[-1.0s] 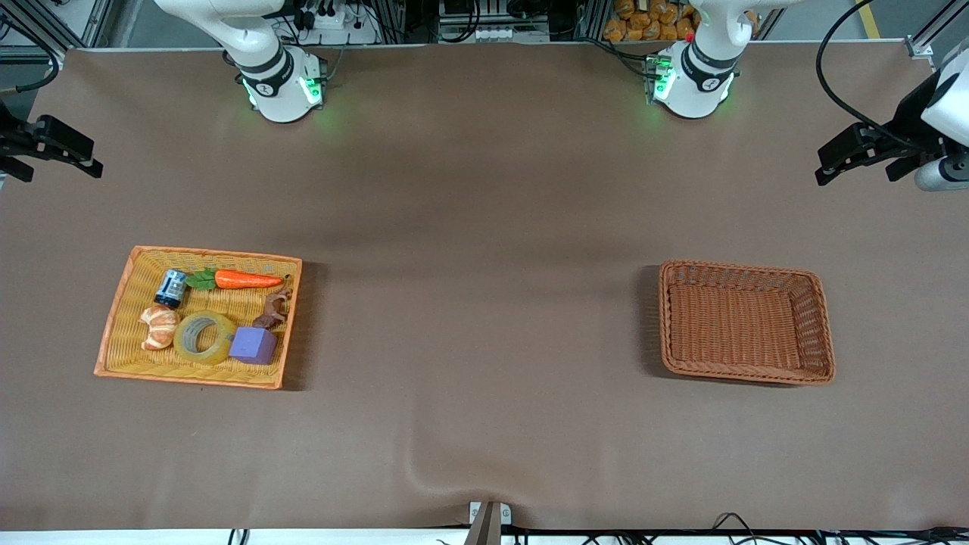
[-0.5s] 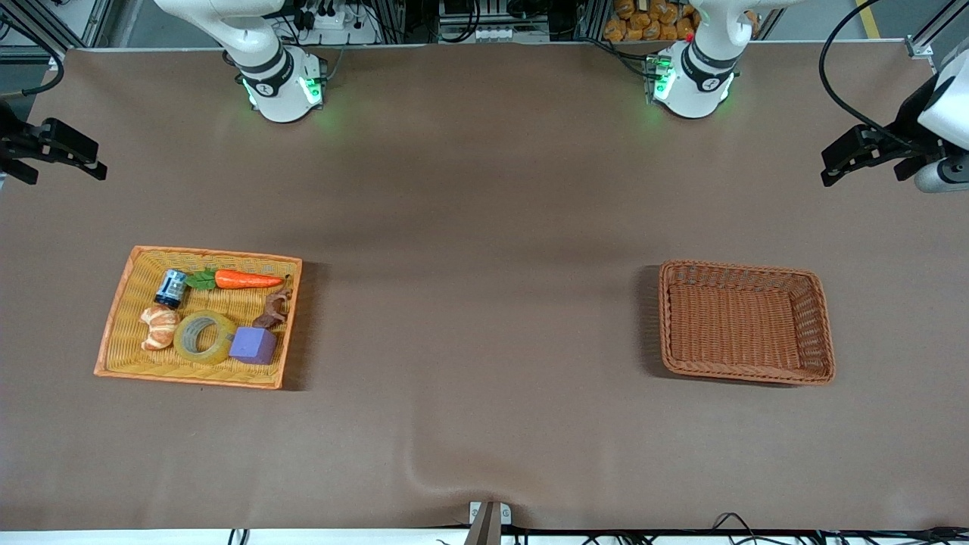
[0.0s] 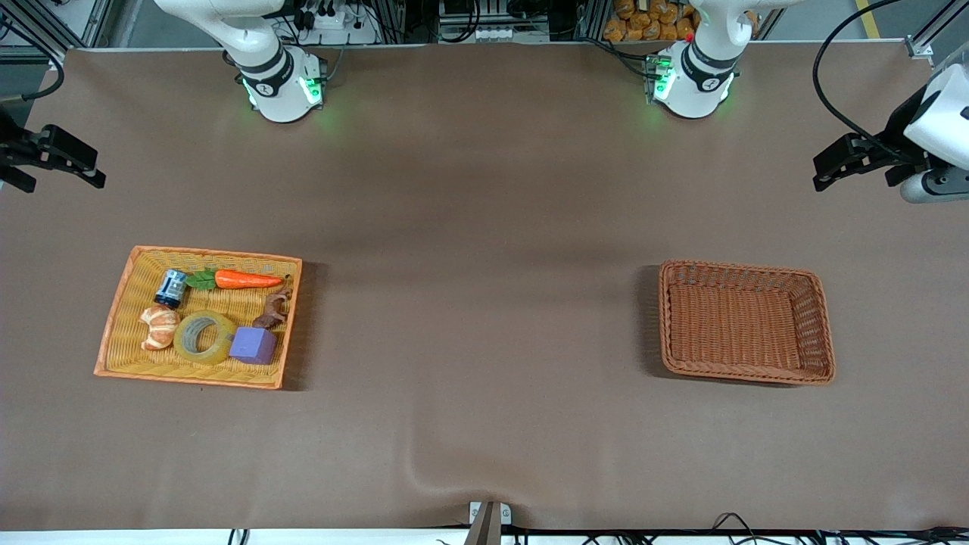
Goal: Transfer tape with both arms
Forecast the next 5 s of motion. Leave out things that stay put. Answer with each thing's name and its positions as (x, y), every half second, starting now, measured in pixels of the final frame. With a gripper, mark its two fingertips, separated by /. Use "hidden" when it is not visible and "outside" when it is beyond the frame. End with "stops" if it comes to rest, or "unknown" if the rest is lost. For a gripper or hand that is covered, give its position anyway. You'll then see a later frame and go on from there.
yellow tape roll: (204, 338) (204, 338) (204, 338) (204, 338) (191, 339) (168, 342) (256, 325) (370, 303) (484, 282) (501, 278) (501, 277)
robot's left gripper: (819, 187)/(885, 181) (819, 189)/(884, 184) (822, 186)/(888, 181) (819, 183)/(883, 179) (798, 202)/(860, 199) (789, 207)/(850, 205) (736, 246)/(794, 246) (705, 270)/(761, 271) (673, 278)/(726, 280) (582, 279)/(630, 281) (506, 269)/(548, 268)
robot's right gripper: (36, 186)/(101, 182) (104, 259)/(160, 254) (182, 327)/(224, 307) (198, 332)/(233, 310) (215, 333)/(227, 326) (181, 328)/(189, 322) (276, 304)/(286, 298) (487, 274)/(497, 272) (511, 279)/(527, 278) (340, 287)/(393, 279) (186, 235)/(246, 227)

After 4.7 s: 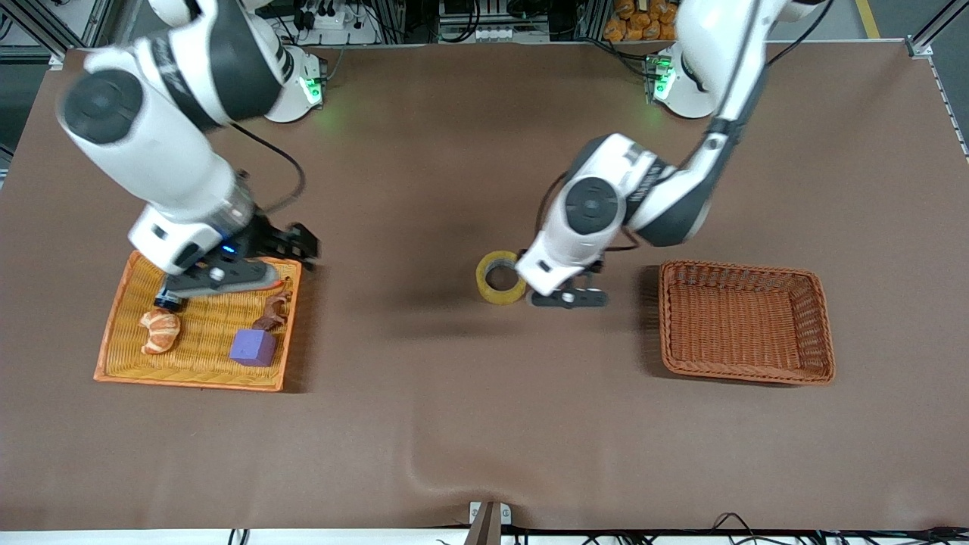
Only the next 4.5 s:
yellow tape roll: (501, 277) (501, 277) (501, 277) (555, 292) (624, 310) (697, 319) (727, 324) stops
robot's left gripper: (529, 271)/(573, 271) (504, 275)/(544, 274) (507, 276)/(532, 275) (524, 283)/(533, 282) (639, 302)/(649, 297) (750, 314)/(760, 311) (743, 325)/(760, 320) (802, 327)/(853, 318) (825, 255)/(889, 250) (814, 203)/(879, 202)
robot's right gripper: (249, 271)/(306, 264) (117, 215)/(181, 207) (48, 195)/(111, 193) (48, 187)/(110, 187) (44, 188)/(106, 189) (41, 189)/(102, 191) (37, 194)/(99, 193) stops

